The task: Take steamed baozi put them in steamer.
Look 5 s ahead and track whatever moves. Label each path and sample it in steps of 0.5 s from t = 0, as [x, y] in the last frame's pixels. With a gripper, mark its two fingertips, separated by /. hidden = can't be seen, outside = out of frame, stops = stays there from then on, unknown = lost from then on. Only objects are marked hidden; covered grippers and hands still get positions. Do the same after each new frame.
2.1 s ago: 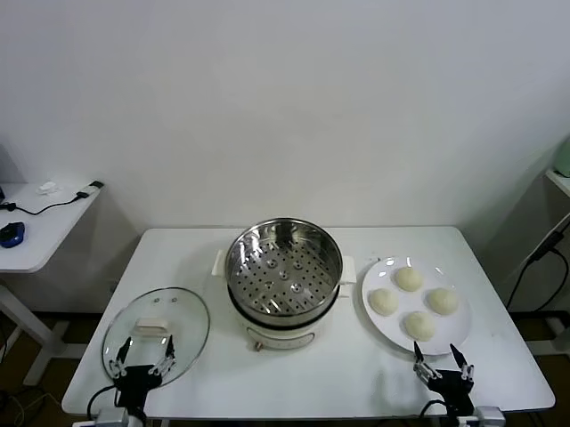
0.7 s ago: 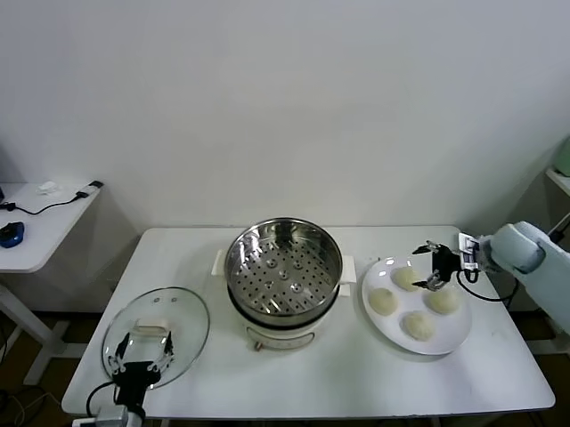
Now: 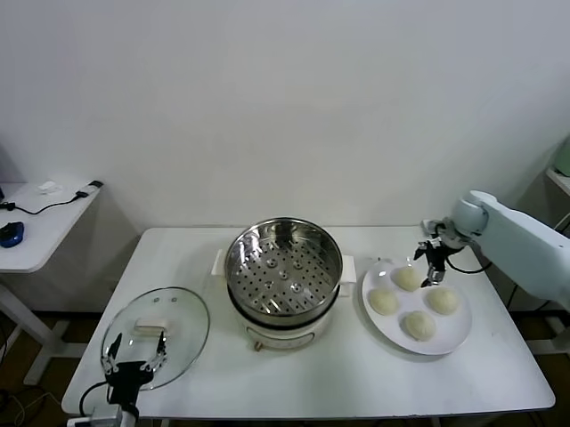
white baozi: [408, 278] [408, 278] [401, 266] [389, 245] [305, 219] [293, 247] [288, 250] [284, 250] stops
robot's left gripper: [121, 335]/[162, 332] [120, 338]/[161, 336] [120, 339]/[161, 336] [124, 336]/[165, 335] [129, 335]/[170, 334] [128, 337]/[170, 335] [126, 336]/[168, 334] [128, 336]/[169, 334] [132, 333]/[173, 332] stops
robot's right gripper: [416, 263]/[422, 291] [409, 267]/[414, 293] [406, 271]/[409, 288] [372, 219]/[379, 238] [285, 227]/[304, 240] [285, 249]/[306, 254] [278, 251]/[299, 255] [274, 249]/[305, 254] [326, 208]/[354, 230] [395, 249]/[410, 281] [401, 282]/[408, 315]

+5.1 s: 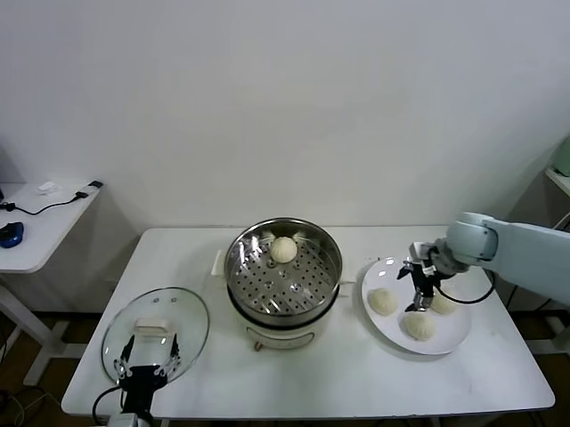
white baozi: [383, 302] [383, 302] [383, 301] [375, 295] [330, 278] [284, 262] [259, 264] [253, 271] stops
robot's left gripper: [133, 336]/[175, 334] [132, 339]/[173, 337] [133, 338]/[174, 335] [134, 332]/[175, 331] [136, 328]/[178, 326] [138, 328]/[180, 327] [137, 327]/[179, 326] [138, 325]/[179, 324] [142, 325]/[183, 324] [136, 323]/[178, 322] [132, 326]/[174, 325]
robot's right gripper: [400, 285]/[406, 317] [389, 288]/[392, 318] [385, 293]/[386, 316] [386, 271]/[389, 293] [330, 205]/[334, 230] [272, 240]/[276, 266] [259, 256]/[262, 280] [252, 255]/[255, 288] [291, 228]/[298, 260] [398, 261]/[409, 295] [427, 300]/[436, 333]

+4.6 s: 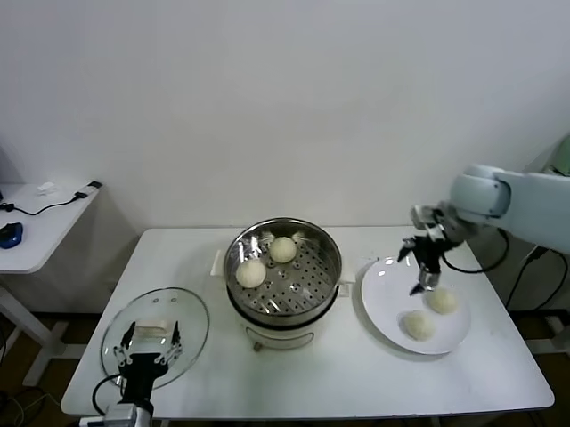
white baozi: [419, 326] [419, 326] [419, 326] [415, 315] [393, 264] [338, 251] [292, 282] [280, 302] stops
robot's right gripper: [408, 274]/[419, 307] [429, 303]/[438, 336] [423, 312]/[429, 345] [420, 314]/[426, 342] [400, 263]/[410, 289] [311, 237]/[336, 259] [275, 288]/[307, 296] [264, 305]/[299, 309] [267, 283]/[305, 290] [354, 217]/[378, 245] [431, 260]/[443, 291]

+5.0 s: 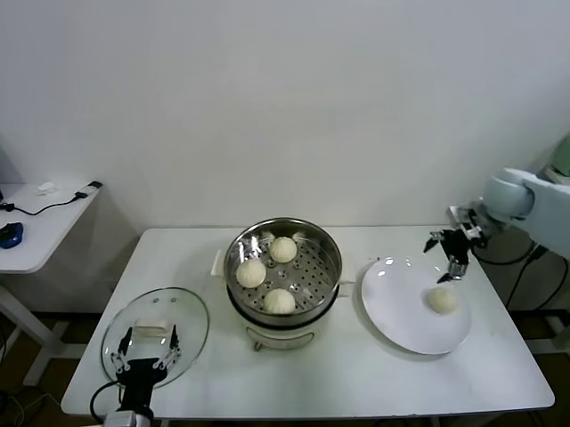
white baozi: [442, 301] [442, 301] [442, 301] [410, 272] [379, 244] [341, 227] [310, 254] [308, 270] stops
robot's left gripper: [131, 328]/[174, 325] [131, 330]/[174, 326] [131, 329]/[174, 326] [132, 327]/[174, 324] [137, 322]/[179, 319] [140, 320]/[183, 318] [135, 324]/[178, 321] [133, 324]/[177, 321] [133, 322]/[176, 319] [133, 319]/[176, 316] [131, 312]/[174, 309]
robot's right gripper: [431, 260]/[443, 291] [447, 286]/[455, 316] [445, 289]/[452, 318] [445, 291]/[450, 315] [425, 248]/[429, 272] [337, 219]/[340, 245] [310, 248]/[311, 275] [314, 260]/[315, 285] [314, 252]/[314, 283] [312, 204]/[306, 234] [374, 146]/[350, 168]

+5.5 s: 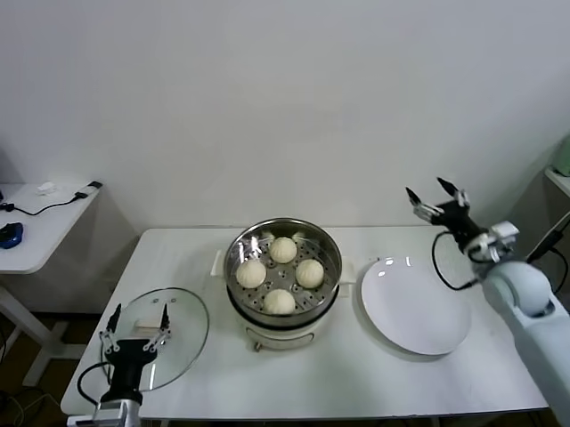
glass lid with white handle: [156, 338] [156, 338] [156, 338] [156, 338] [156, 338] [156, 338] [155, 338] [145, 325] [140, 291] [179, 267] [229, 265]
robot's left gripper: [120, 304]/[165, 304] [104, 308]/[149, 313] [110, 320]/[138, 333] [120, 322]/[138, 337] [132, 311]/[146, 328] [138, 309]/[149, 323] [142, 315]/[145, 319] [138, 310]/[140, 311] [111, 267]/[113, 269] [152, 235]/[153, 237] [219, 234]/[220, 236]
robot's right gripper: [441, 184]/[408, 194] [467, 272]/[433, 273] [459, 304]/[425, 302] [453, 315]/[419, 313] [450, 321]/[416, 318] [449, 325]/[415, 321] [446, 327]/[412, 324] [445, 327]/[411, 324] [440, 327]/[406, 325] [437, 330]/[403, 328] [442, 334]/[406, 333]

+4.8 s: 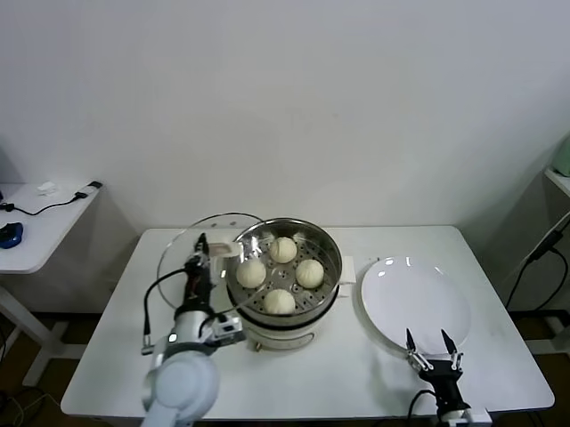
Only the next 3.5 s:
glass lid with white handle: [216, 265] [248, 266] [279, 267] [284, 267] stops
robot's left gripper: [195, 235]/[196, 237] [251, 235]/[252, 237] [276, 234]/[276, 236] [273, 238]/[273, 240] [273, 240]/[273, 242] [279, 234]/[282, 250] [263, 225]/[282, 250] [195, 244]/[234, 260]
robot's right gripper: [439, 333]/[404, 332] [446, 336]/[410, 334] [452, 339]/[415, 337] [454, 339]/[417, 337] [452, 339]/[416, 337] [451, 338]/[414, 337] [444, 338]/[409, 336] [450, 331]/[413, 327]

